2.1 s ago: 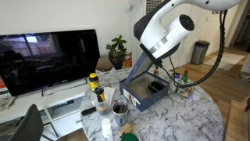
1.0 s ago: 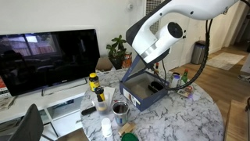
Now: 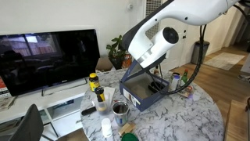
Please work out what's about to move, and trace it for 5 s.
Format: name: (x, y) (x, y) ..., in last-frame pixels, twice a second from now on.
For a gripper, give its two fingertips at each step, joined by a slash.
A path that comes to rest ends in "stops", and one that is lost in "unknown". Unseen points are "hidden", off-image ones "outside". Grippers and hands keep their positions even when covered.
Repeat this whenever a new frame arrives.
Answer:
navy blue shoebox lid: (135, 68) (135, 68) (134, 68) (133, 68) (132, 68) (132, 69) (133, 70) (134, 71) (135, 72) (139, 74) (142, 76)
gripper: (142, 57)/(142, 57) (141, 60)/(141, 60) (141, 57)/(141, 57) (140, 58)/(140, 58) (138, 58)/(138, 58) (139, 56)/(139, 56) (139, 54)/(139, 54) (139, 57)/(139, 57) (140, 59)/(140, 59) (142, 65)/(142, 65) (144, 71)/(144, 71)

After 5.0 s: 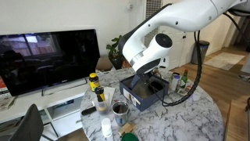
navy blue shoebox lid: (142, 76) (147, 80) (146, 81) (147, 82) (148, 82) (149, 82) (150, 82) (148, 77) (146, 71) (144, 72) (142, 75)
gripper: (144, 71)/(144, 71) (148, 76)/(146, 74) (155, 81)/(147, 74) (156, 82)/(149, 76) (159, 82)/(150, 76) (159, 81)/(152, 77) (156, 77)/(153, 75) (157, 68)/(155, 67) (156, 60)/(155, 59) (150, 61)/(150, 60) (150, 69)/(149, 68)

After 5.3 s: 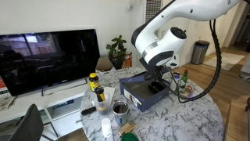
navy blue shoebox lid: (141, 76) (140, 75) (140, 74) (140, 74) (140, 74) (141, 75) (141, 75) (140, 75) (140, 75) (140, 77) (141, 82)
gripper: (151, 74)/(150, 73) (150, 73)/(149, 72) (149, 65)/(149, 64) (151, 66)/(151, 66) (151, 72)/(151, 71) (153, 73)/(153, 72) (155, 68)/(154, 67) (152, 66)/(152, 65) (151, 69)/(151, 68) (151, 73)/(150, 72) (160, 91)/(153, 85)

